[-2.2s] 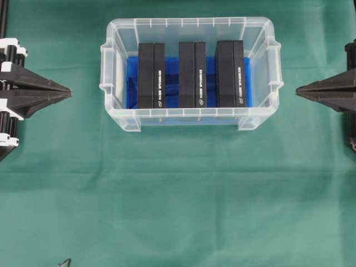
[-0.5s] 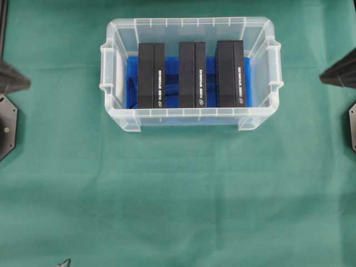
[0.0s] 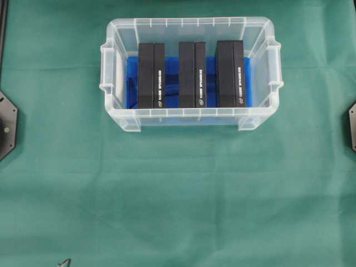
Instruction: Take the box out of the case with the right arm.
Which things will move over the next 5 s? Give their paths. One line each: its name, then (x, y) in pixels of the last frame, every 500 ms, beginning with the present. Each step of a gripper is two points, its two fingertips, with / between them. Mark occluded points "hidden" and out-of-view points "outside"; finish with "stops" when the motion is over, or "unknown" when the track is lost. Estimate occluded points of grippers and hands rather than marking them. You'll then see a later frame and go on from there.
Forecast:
robot's right gripper: outside outside outside outside (354, 43)/outside (329, 42)/outside (329, 42)/outside (328, 43)/outside (268, 43)/(312, 46) (183, 48)/(226, 48) (165, 53)/(208, 51)

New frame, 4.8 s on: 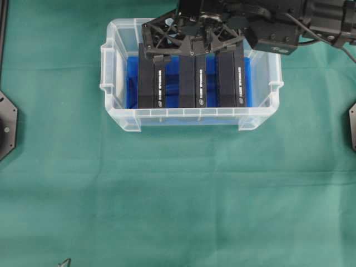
robot's right gripper: (163, 50)/(206, 50) (165, 53)/(208, 50) (166, 54)/(209, 51) (167, 54)/(210, 51) (167, 53)/(210, 50) (167, 52)/(210, 49) (172, 56)/(214, 53) (175, 66)/(213, 67) (171, 80)/(207, 81) (172, 84)/(205, 85) (176, 86)/(202, 88)

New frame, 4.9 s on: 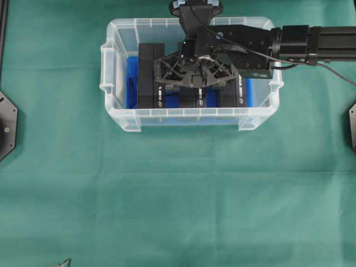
black Intel box: (192, 80) (194, 70) (198, 53) (200, 41) (201, 43) (201, 44) (201, 45) (201, 45) (200, 51) (198, 74) (208, 120)
robot's right gripper: (175, 86)/(202, 88) (176, 77)/(204, 78) (179, 44)/(211, 45) (178, 27)/(214, 29) (180, 29)/(216, 31) (180, 30)/(216, 31) (180, 31)/(216, 32) (180, 31)/(216, 32) (179, 34)/(215, 35) (175, 67)/(212, 66) (189, 113)/(227, 113)

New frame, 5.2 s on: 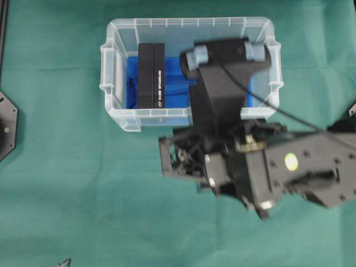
black Intel box: (214, 139) (220, 147) (214, 160) (207, 172) (206, 178) (206, 183) stops
robot's right gripper: (192, 134)/(230, 134) (199, 146)/(238, 147) (196, 150)/(232, 151) (189, 166)/(220, 168) (192, 181)/(219, 184) (188, 180)/(224, 184) (189, 177)/(227, 181) (190, 159)/(235, 163) (206, 155)/(249, 158) (278, 150)/(321, 153) (318, 139)/outside

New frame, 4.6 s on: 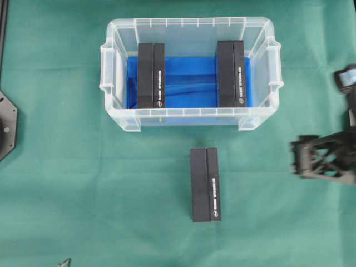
robot's right gripper: (298, 146)/(340, 149) (317, 136)/outside (314, 77)/(355, 77) (312, 44)/(352, 43) (312, 44)/(352, 44) (302, 42)/(341, 43) (221, 46)/(261, 44) (147, 55)/(187, 52) (129, 61)/(171, 58) (124, 62)/(167, 60) (123, 63)/(166, 61)

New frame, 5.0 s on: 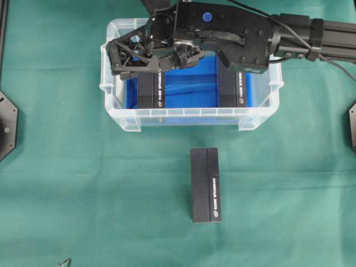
black Intel box: (151, 80) (151, 80) (151, 80) (151, 80) (151, 80) (151, 80) (151, 80) (151, 80) (153, 80) (154, 80) (155, 69)
robot's right gripper: (123, 63)/(166, 61) (123, 63)/(166, 61) (123, 62)/(166, 61) (123, 62)/(166, 60) (127, 64)/(169, 63) (131, 73)/(169, 72) (131, 79)/(168, 77) (131, 80)/(167, 79) (135, 82)/(164, 82) (135, 82)/(162, 82) (136, 69)/(166, 69)

